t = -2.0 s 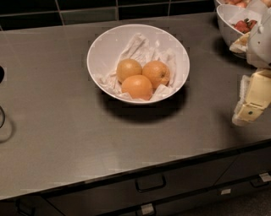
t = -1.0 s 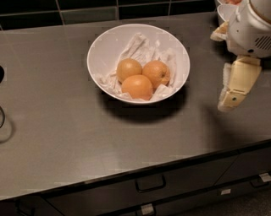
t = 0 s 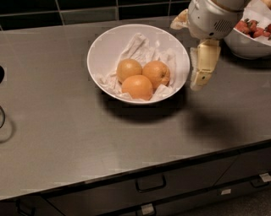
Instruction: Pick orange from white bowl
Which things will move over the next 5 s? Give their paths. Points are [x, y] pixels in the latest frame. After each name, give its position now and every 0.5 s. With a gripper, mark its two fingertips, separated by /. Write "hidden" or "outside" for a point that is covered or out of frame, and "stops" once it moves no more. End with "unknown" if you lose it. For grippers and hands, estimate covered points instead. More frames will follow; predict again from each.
robot gripper: [172, 26]/[194, 88] [163, 27]/[187, 81] [154, 30]/[178, 78] [150, 34]/[173, 79] [148, 38]/[171, 81] [147, 46]/[168, 83] [147, 50]/[166, 84] [146, 50]/[166, 85] [145, 47]/[166, 84] [144, 44]/[167, 83] [145, 50]/[165, 82]

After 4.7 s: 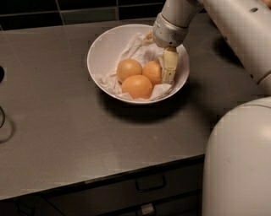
orange: [156, 74] [156, 74] [154, 72] [151, 70] [149, 69] [149, 69] [148, 69] [147, 68] [147, 68] [147, 65] [147, 59]
white bowl with paper liner: [138, 64] [138, 64] [136, 62] [133, 61] [133, 60] [132, 60] stops
yellowish orange: [129, 71] [129, 71] [127, 70] [124, 69] stops
orange: [137, 88] [138, 88] [137, 86] [137, 84] [136, 84] [135, 84] [133, 83] stops
robot gripper: [144, 43]/[167, 83] [145, 54]/[164, 82] [144, 57]/[160, 81] [142, 56]/[157, 80] [139, 55]/[158, 82] [136, 57]/[155, 82] [135, 58]/[152, 82] [135, 60]/[150, 81] [135, 60]/[149, 81] [135, 56]/[149, 79] [135, 49]/[148, 75]

